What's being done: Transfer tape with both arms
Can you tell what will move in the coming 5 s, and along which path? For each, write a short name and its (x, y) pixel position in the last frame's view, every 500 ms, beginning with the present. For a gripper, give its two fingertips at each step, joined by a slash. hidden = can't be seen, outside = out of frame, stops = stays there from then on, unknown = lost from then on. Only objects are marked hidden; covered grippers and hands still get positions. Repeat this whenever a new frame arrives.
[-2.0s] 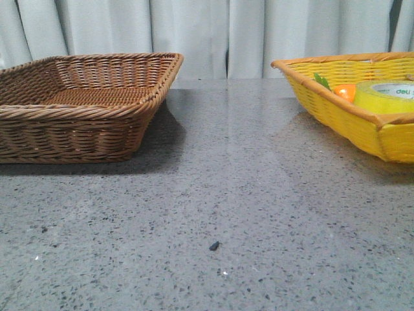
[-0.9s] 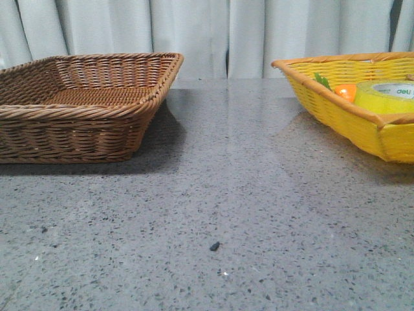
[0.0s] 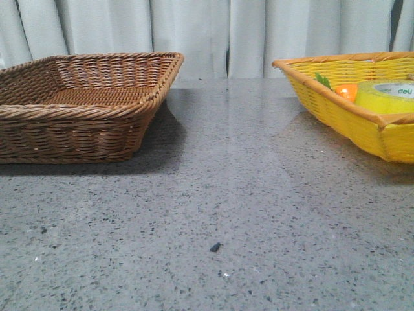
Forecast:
yellow tape roll: (398, 110) (398, 110) (398, 110) (398, 110) (402, 110) (401, 84) (323, 42) (259, 93) (246, 136) stops
robot's left gripper: outside outside outside outside outside outside outside outside outside outside (250, 66)/(297, 71)
robot's right gripper: outside outside outside (387, 94)/outside (382, 119)/(409, 120) (390, 106)/(398, 106) (304, 2)/(312, 3) (223, 111)/(230, 111) (218, 116)/(239, 114) outside outside

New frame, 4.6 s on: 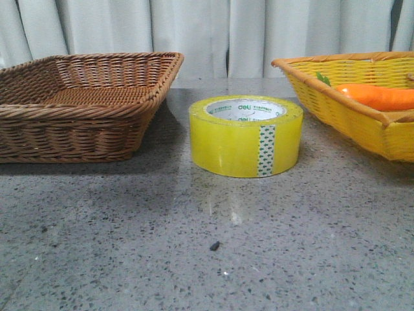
yellow tape roll: (246, 136) (246, 136) (244, 136) (229, 110) (188, 14) (99, 37) (77, 84) (84, 97) (88, 104) stops
robot's left gripper: outside (264, 101)/(311, 112) (283, 148)/(311, 159) (290, 146)/(304, 152) outside (133, 60)/(144, 62) (136, 94)/(152, 96) outside outside outside outside

